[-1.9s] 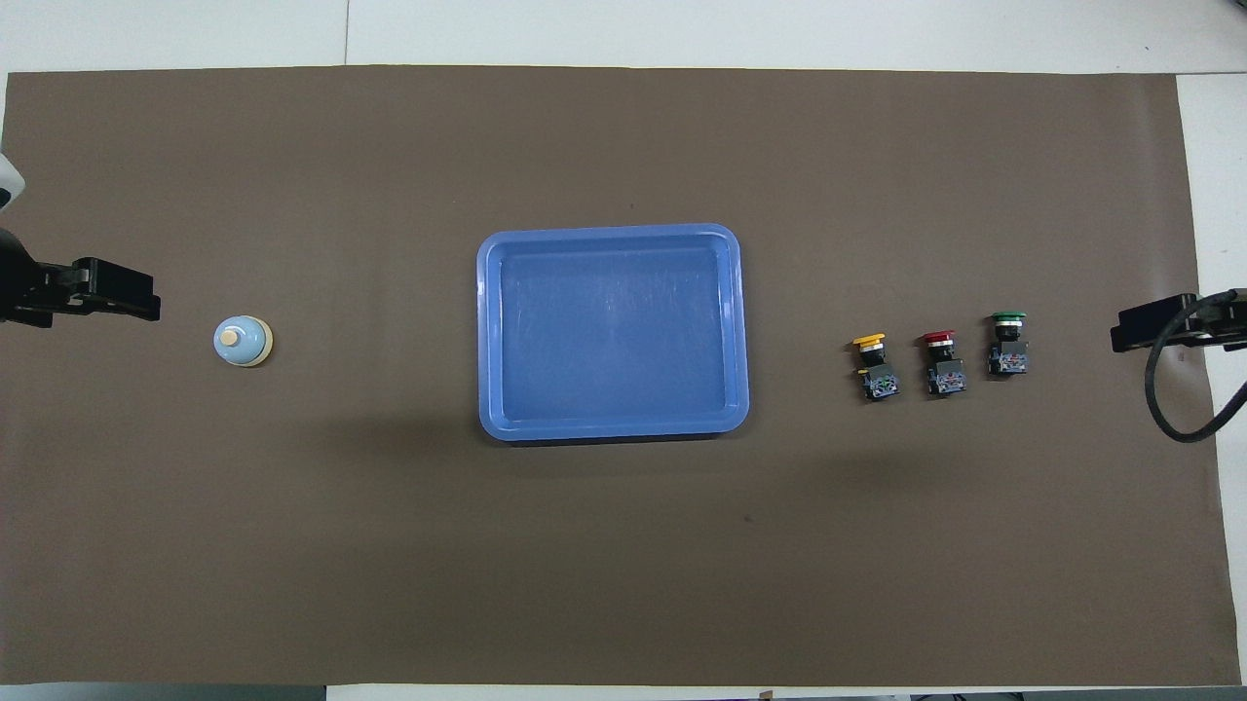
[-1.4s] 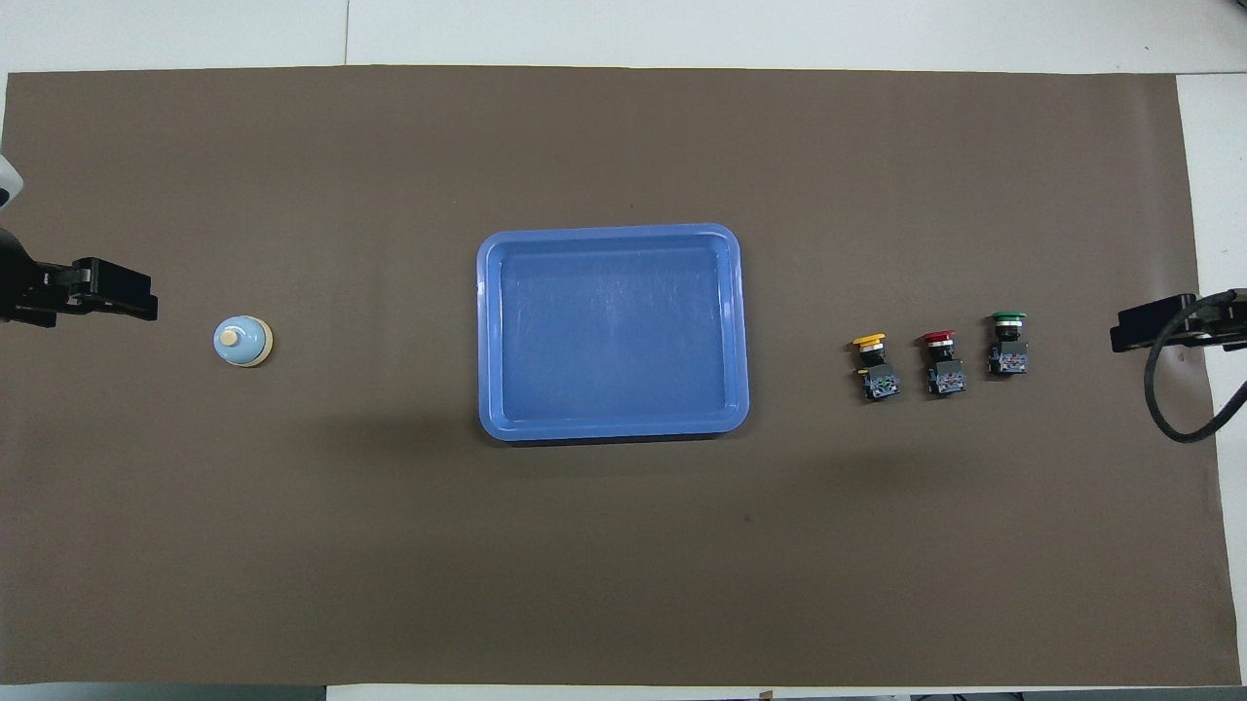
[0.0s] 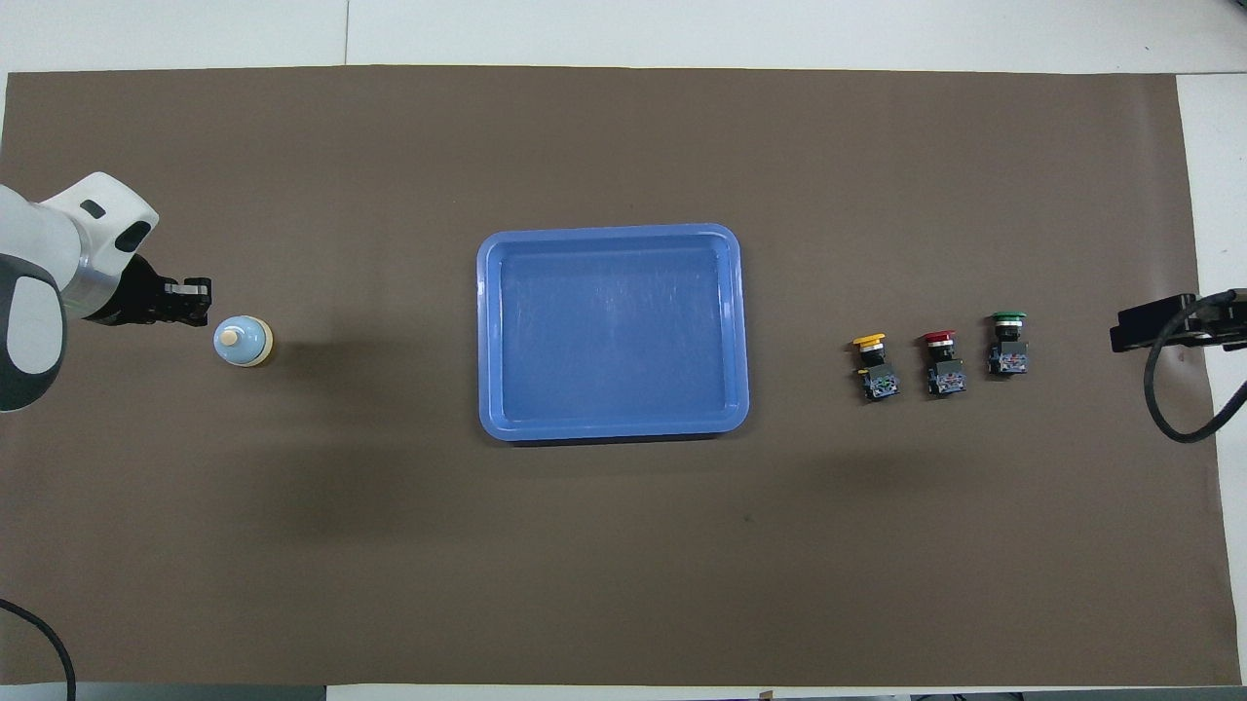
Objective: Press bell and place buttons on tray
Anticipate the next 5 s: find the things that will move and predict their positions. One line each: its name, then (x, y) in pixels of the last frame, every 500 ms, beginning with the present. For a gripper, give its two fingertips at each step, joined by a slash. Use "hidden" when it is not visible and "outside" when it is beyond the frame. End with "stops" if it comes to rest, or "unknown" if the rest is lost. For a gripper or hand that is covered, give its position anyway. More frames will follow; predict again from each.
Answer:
robot's left gripper: (181, 309)/(181, 309) (202, 327)/(202, 327) (211, 332)/(210, 332) (201, 328)/(200, 329) (162, 307)/(131, 311) (157, 329)/(60, 340) (160, 338)/(61, 348) (153, 330)/(52, 339) stops
robot's right gripper: (1229, 336)/(1123, 338) (1229, 336)/(1123, 338) (1229, 336)/(1123, 338) (1229, 336)/(1123, 338) (1229, 336)/(1123, 338) outside/(1179, 322) (1243, 317)/(1150, 317) (1099, 301)/(1025, 306) (1070, 327)/(1001, 334) (1048, 344)/(984, 353) (1025, 350)/(997, 354)

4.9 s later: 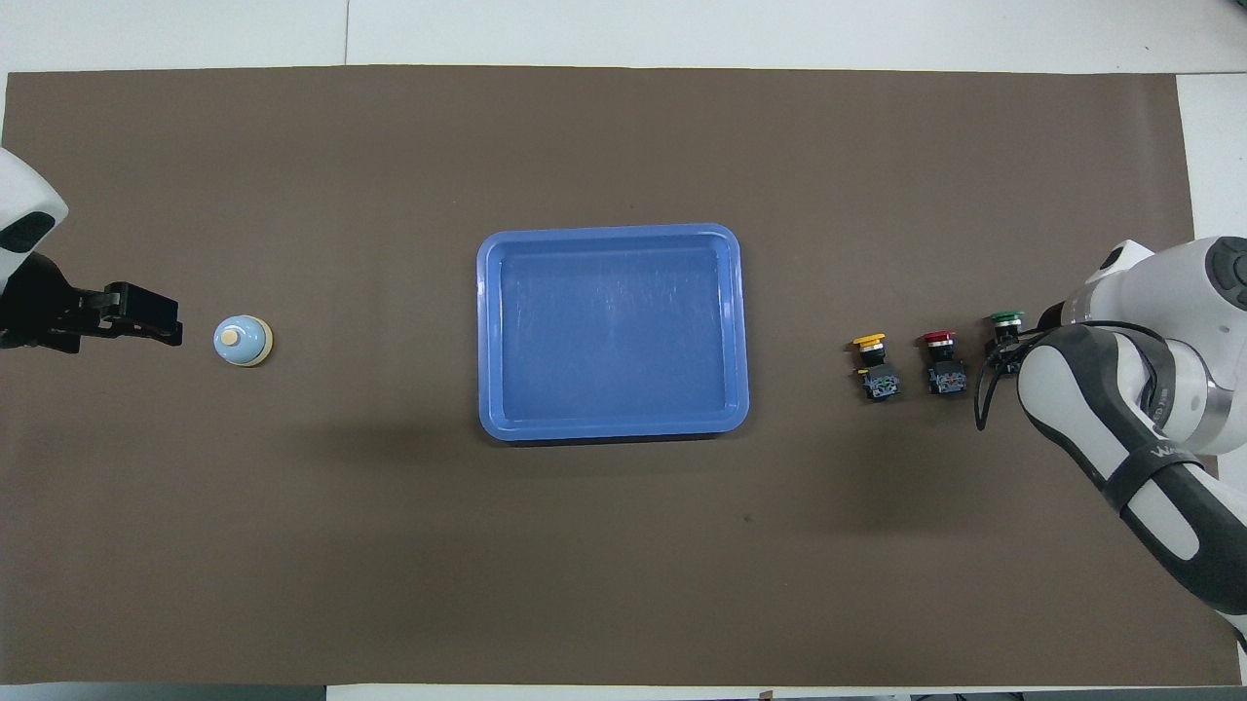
green push button: (1007, 343) (982, 302) (901, 291) hidden hidden (688, 349) stops
red push button: (943, 364) (943, 364) hidden (943, 364) hidden hidden (943, 364) (943, 364) (940, 364) (941, 360) (774, 316)
robot's right gripper: (1028, 350)/(994, 355) (1000, 315)/(970, 320) (791, 336)/(759, 337) (698, 364)/(668, 361) (726, 354)/(676, 349) (896, 298)/(822, 304) (976, 331)/(908, 337) (981, 356)/(915, 359) (960, 368)/(924, 370) (960, 350)/(931, 352) (810, 323)/(777, 323)

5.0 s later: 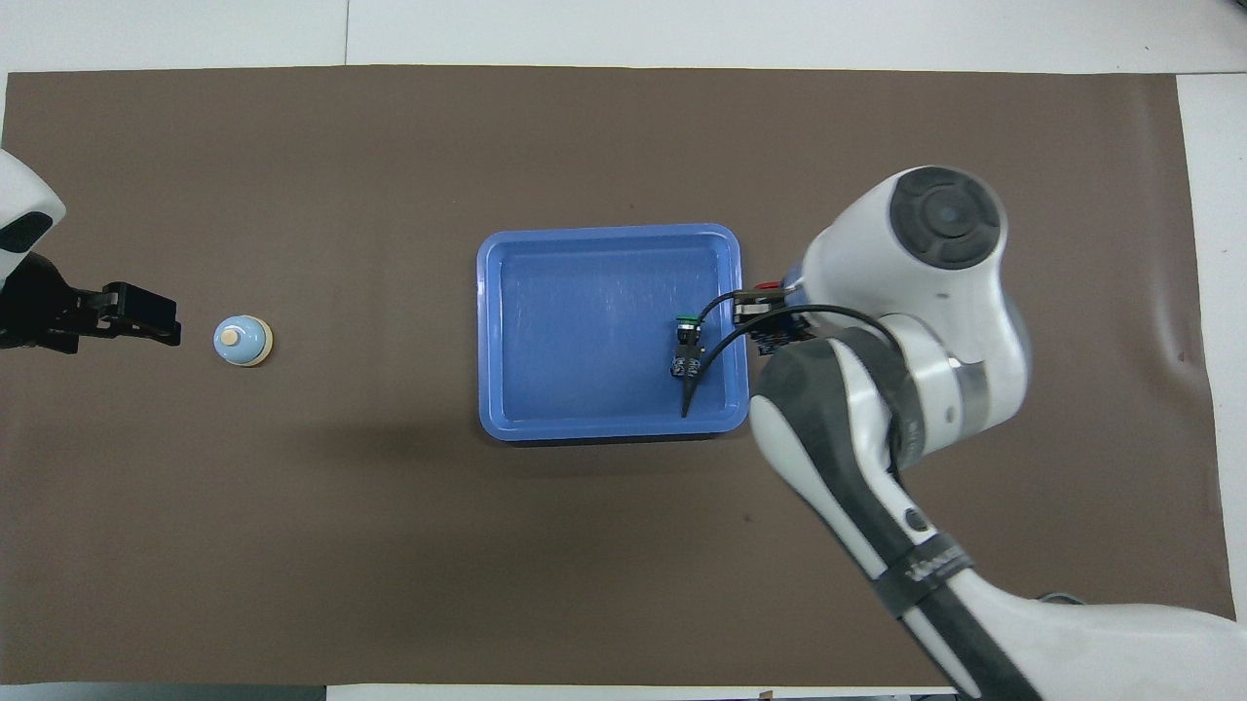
red push button: (772, 315) hidden (639, 335) (639, 335) (639, 335) (639, 335) (639, 335) (639, 335) (639, 335) hidden hidden
yellow push button: hidden (875, 366) (875, 366) (875, 366) hidden hidden (875, 366) (859, 342) (711, 323) (622, 325) (592, 340)
robot's right gripper: (806, 324)/(773, 324) (643, 355)/(613, 352) (660, 346)/(621, 340) (756, 315)/(681, 309) (899, 318)/(827, 324) (917, 346)/(851, 360) (904, 358)/(853, 369) (879, 341)/(849, 345) (724, 314)/(692, 313) (619, 323)/(589, 320) (611, 337)/(582, 334)

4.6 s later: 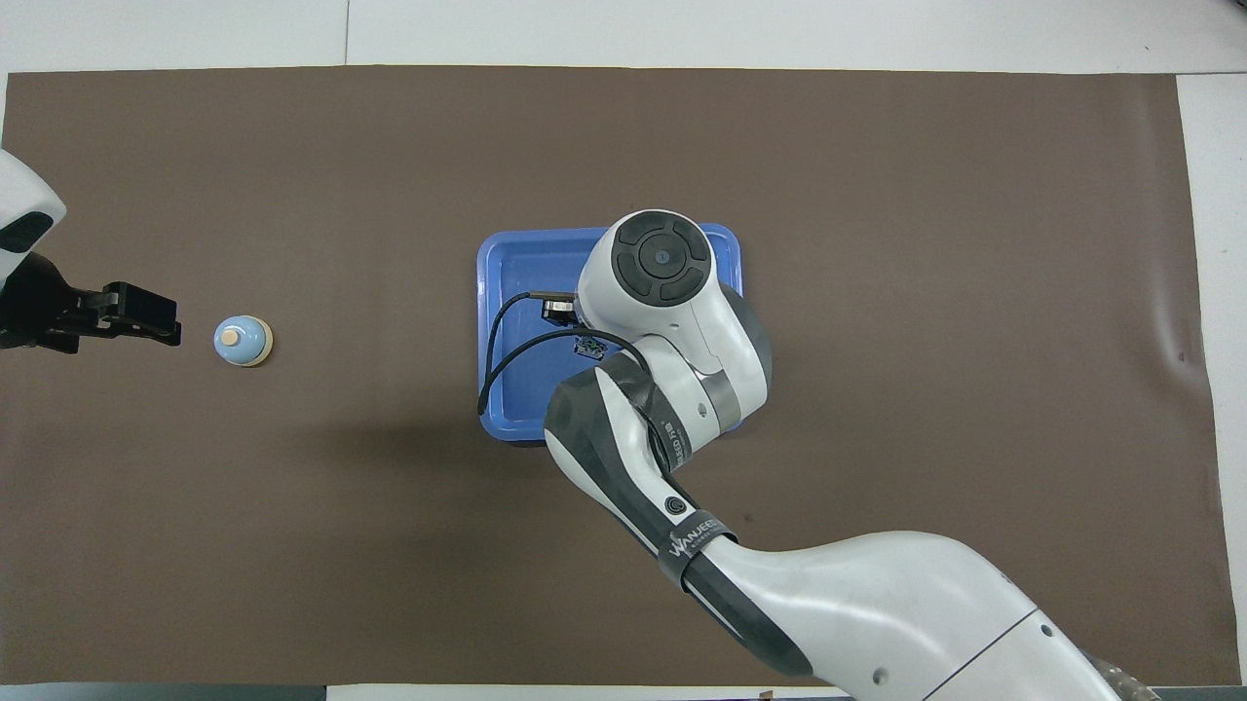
yellow push button: (594, 327) (592, 346) (586, 357) stops
robot's right gripper: (612, 325)/(582, 321) (613, 341)/(584, 338) (614, 358)/(564, 354) (687, 314)/(609, 309) (959, 281)/(866, 291) (1144, 330)/(1043, 335) (1174, 349)/(1072, 352) (1176, 341)/(1068, 350) (1189, 319)/(1078, 326) (1177, 321)/(1071, 325) (1179, 335)/(1072, 339)

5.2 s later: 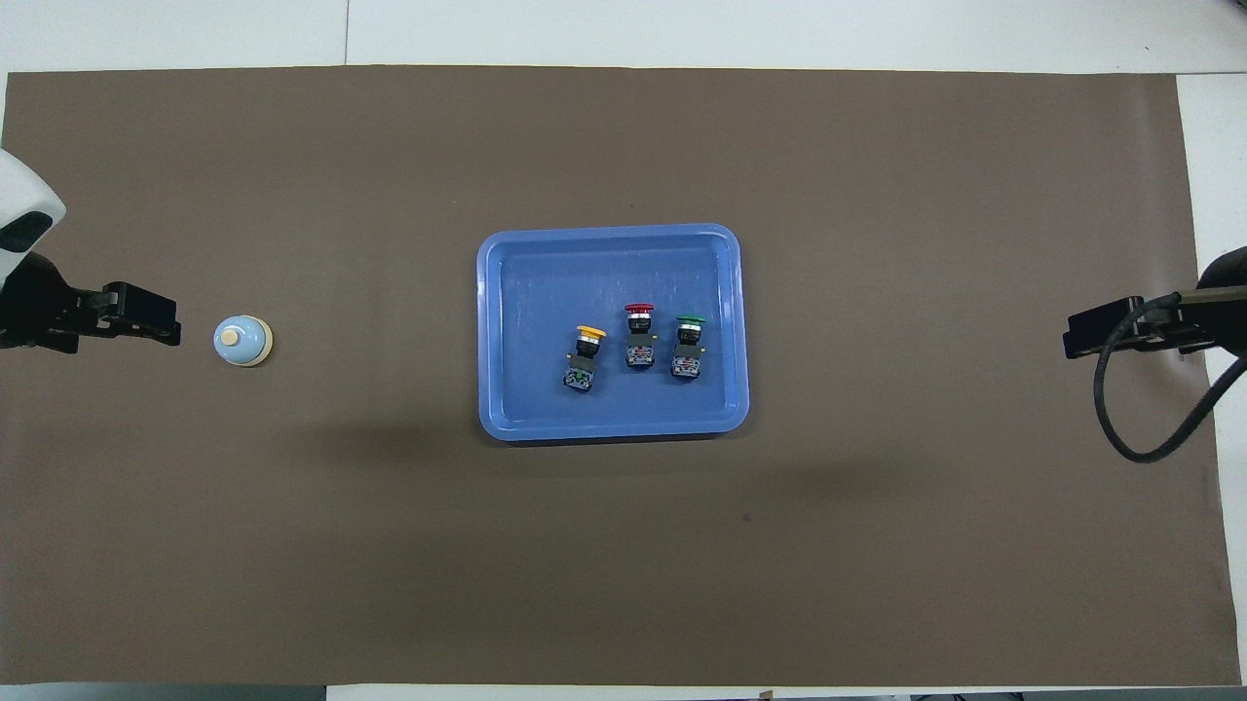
robot's left gripper: (156, 329)/(55, 338) (156, 329)/(55, 339) (143, 310)/(64, 325) (161, 337)/(161, 337) (207, 316)/(206, 316) (208, 324)/(208, 324) (217, 332)/(216, 332) (176, 312)/(161, 314) (161, 313)/(64, 323) (156, 326)/(56, 333) (168, 326)/(68, 331)

